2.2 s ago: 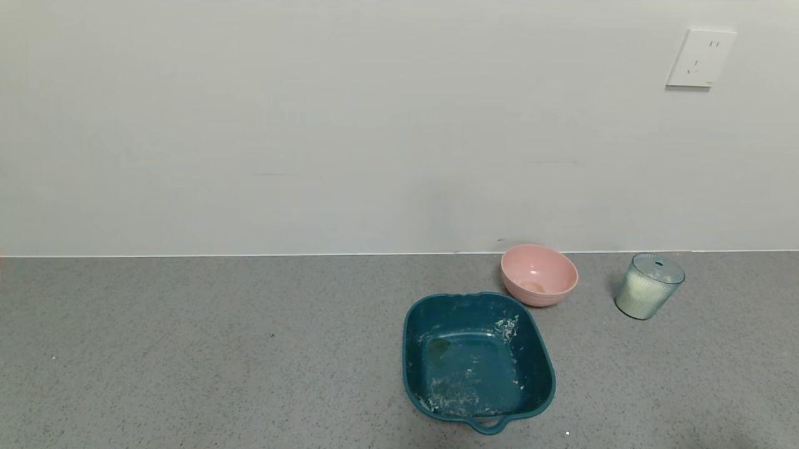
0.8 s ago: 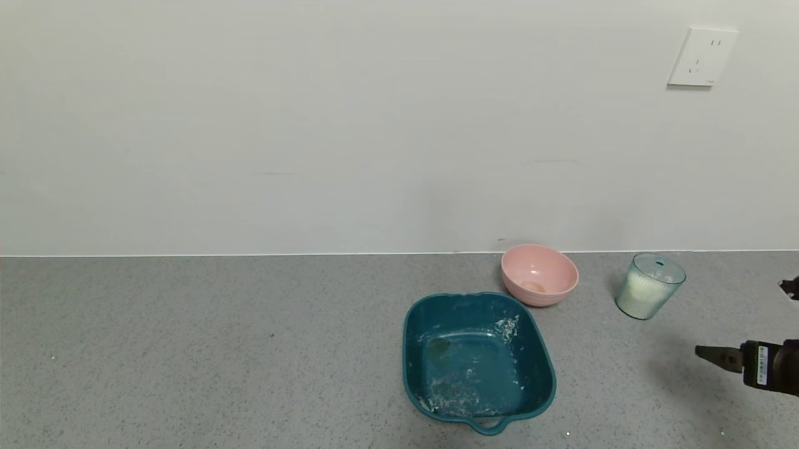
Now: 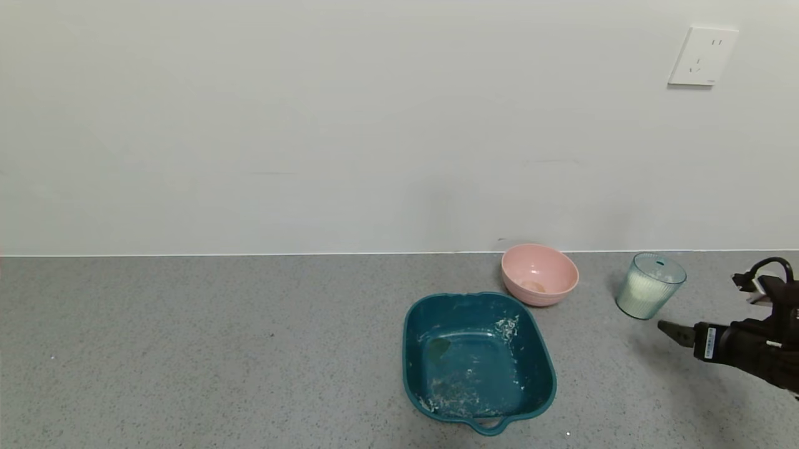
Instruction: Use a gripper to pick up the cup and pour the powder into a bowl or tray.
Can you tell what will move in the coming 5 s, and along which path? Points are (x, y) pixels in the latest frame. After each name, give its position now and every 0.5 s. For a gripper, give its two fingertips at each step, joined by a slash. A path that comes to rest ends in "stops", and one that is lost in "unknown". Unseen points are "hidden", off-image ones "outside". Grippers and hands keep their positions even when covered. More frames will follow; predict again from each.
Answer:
clear blue cup of white powder: (649, 286) (649, 286) (649, 286) (649, 286) (649, 285) (651, 284) (654, 282) (657, 279) (660, 271) (661, 250) (645, 234)
robot's right gripper: (664, 325)/(721, 333) (649, 315)/(702, 322) (638, 298)/(688, 304) (630, 288)/(678, 293) (627, 286)/(674, 291) (624, 282)/(670, 287) (628, 284)/(664, 288) (629, 286)/(665, 289) (636, 273)/(675, 273) (633, 253)/(675, 248) (617, 238)/(661, 228)

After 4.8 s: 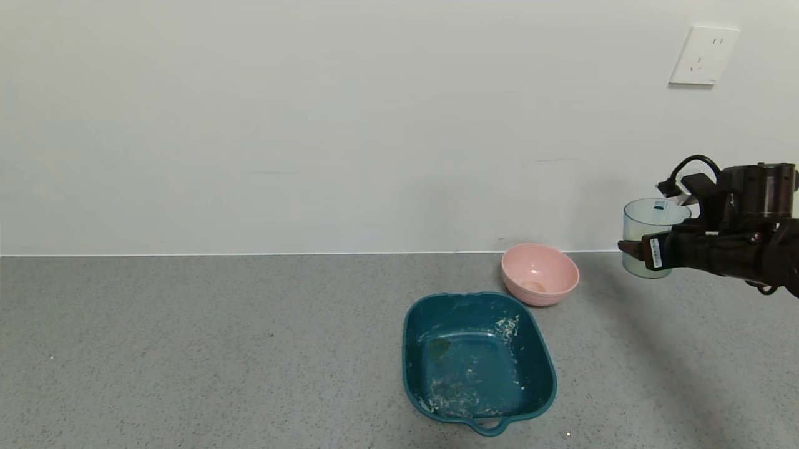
clear blue cup of white powder: (654, 238) (630, 227) (596, 232) (555, 261) (528, 292) (527, 301) (529, 303) (536, 303) (539, 303) (535, 302) (530, 302)
robot's right gripper: (626, 244)/(669, 236) (601, 234)/(647, 222) (572, 240)/(619, 221) (534, 272)/(581, 245) (521, 309)/(560, 271) (534, 326)/(563, 281) (541, 327)/(559, 278) (553, 322)/(558, 271) (565, 317)/(559, 266) (559, 315)/(546, 265) (557, 311)/(538, 263)

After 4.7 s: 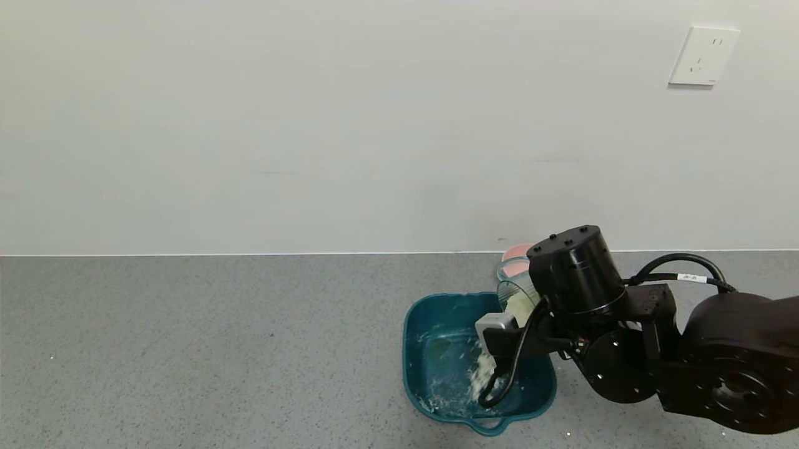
clear blue cup of white powder: (532, 301) (528, 304) (524, 311) (518, 318) (521, 313) (523, 307) (528, 301) (550, 297) (572, 292) (613, 282) (665, 277)
robot's right gripper: (558, 311)/(542, 262) (559, 309)/(538, 263) (557, 314)/(533, 269) (556, 317)/(531, 272) (551, 318)/(527, 274) (547, 318)/(532, 270) (545, 317)/(546, 266) (550, 330)/(570, 282) (564, 317)/(600, 277) (590, 303)/(644, 283) (631, 269)/(686, 264)

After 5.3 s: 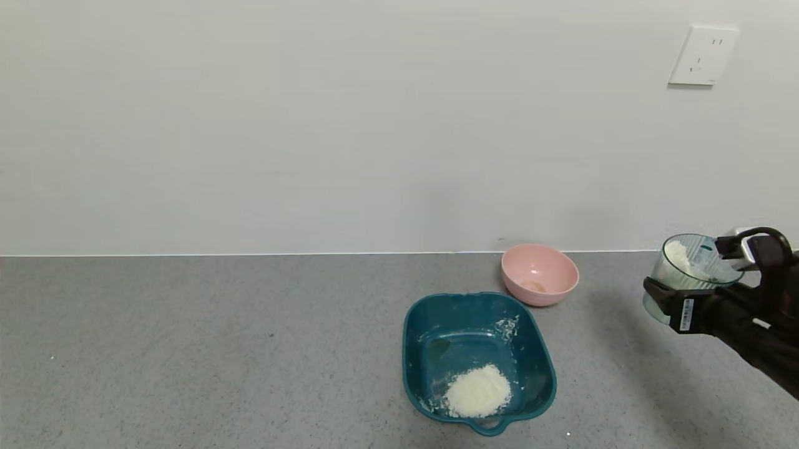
clear blue cup of white powder: (687, 281) (676, 298) (666, 315) (657, 332) stops
robot's right gripper: (651, 282)/(705, 280) (649, 305)/(699, 308) (627, 334)/(672, 336) (625, 340)/(670, 342) (622, 345)/(674, 347) (627, 343)/(684, 345) (632, 345)/(693, 347) (644, 338)/(709, 341) (664, 335)/(733, 339) (690, 352)/(767, 356) (745, 386)/outside

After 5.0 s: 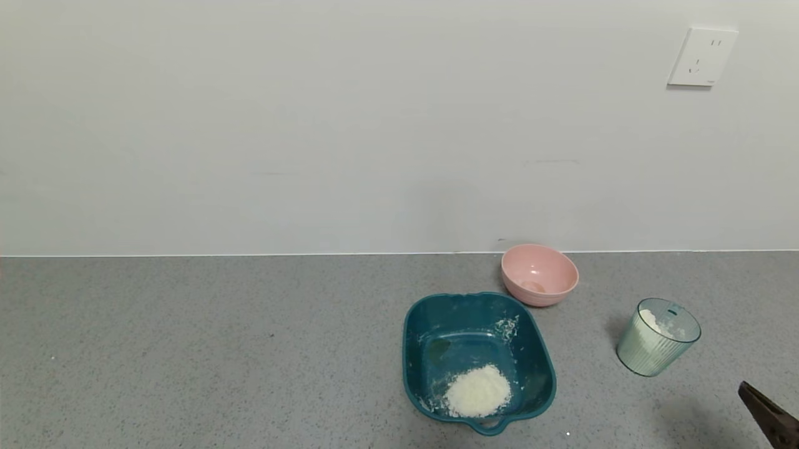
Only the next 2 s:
robot's right gripper: (745, 386)/outside outside outside outside outside

